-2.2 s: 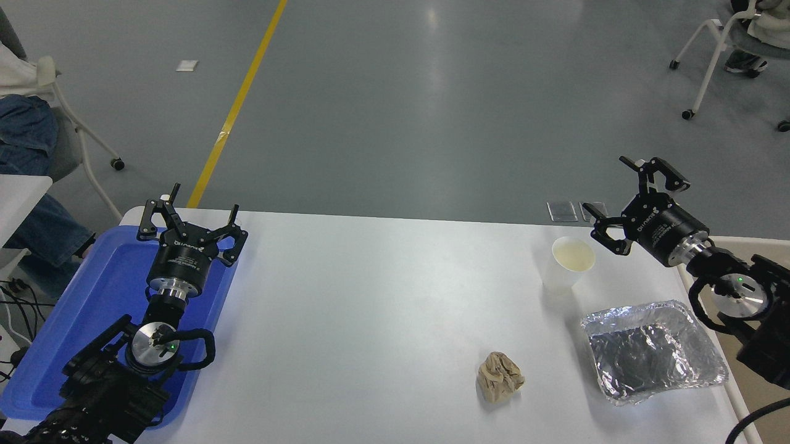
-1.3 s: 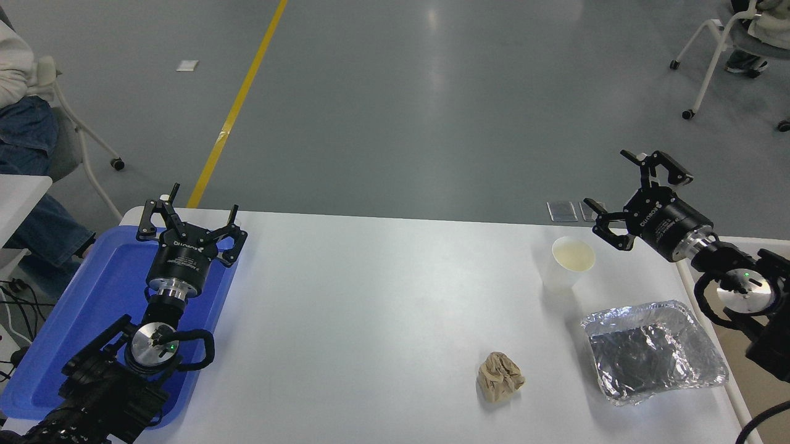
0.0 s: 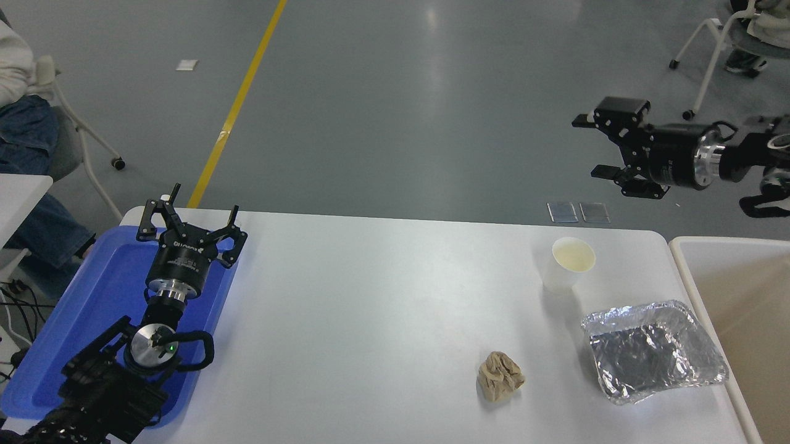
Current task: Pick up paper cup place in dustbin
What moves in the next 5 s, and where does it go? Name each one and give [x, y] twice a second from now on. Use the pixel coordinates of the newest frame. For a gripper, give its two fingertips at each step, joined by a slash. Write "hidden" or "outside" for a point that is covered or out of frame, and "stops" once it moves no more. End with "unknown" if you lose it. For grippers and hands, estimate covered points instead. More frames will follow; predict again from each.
robot's right gripper: [575, 122]/[593, 167] [567, 171]/[609, 199] [545, 221]/[603, 228] [550, 261]/[614, 259] [563, 262]/[630, 259] [575, 249]/[637, 241] [579, 236]/[633, 228] [583, 231]/[634, 226] [584, 240]/[632, 237] [585, 247]/[631, 246] [578, 254]/[618, 254]

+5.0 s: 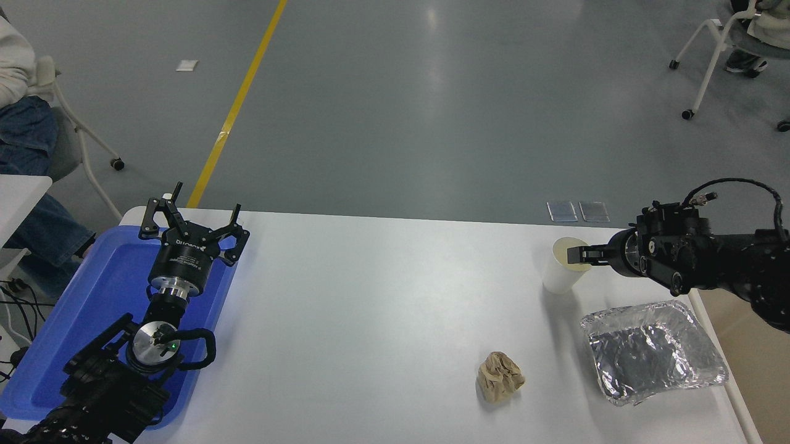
white paper cup: [567, 265] [570, 267] [568, 258] [582, 220] [622, 168] [687, 137] hidden hidden hidden hidden [788, 327]
robot's right gripper: [578, 254]/[618, 254] [593, 260]/[593, 260] [585, 257]/[585, 257] [596, 211]/[596, 211] [643, 147]/[643, 147] [704, 115]/[704, 115] outside outside outside outside outside

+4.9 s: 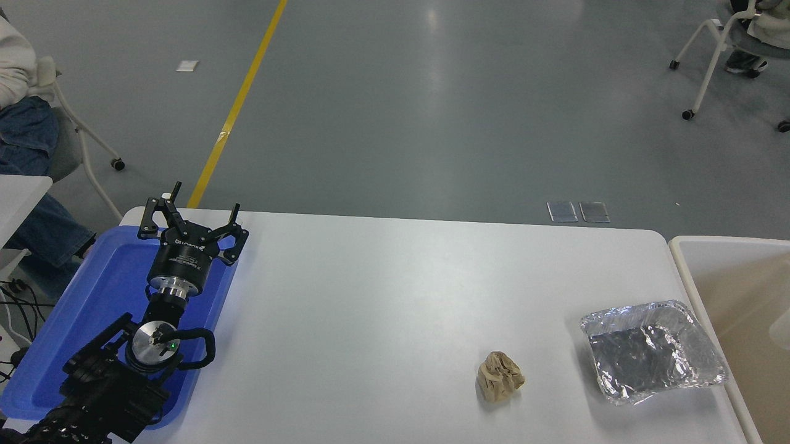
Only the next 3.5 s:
robot's right gripper: outside outside [712, 170]/[754, 201] [626, 102]/[673, 120] [550, 119]/[605, 116] [507, 178]/[565, 163] [525, 243]/[588, 236] [547, 275]/[615, 274]

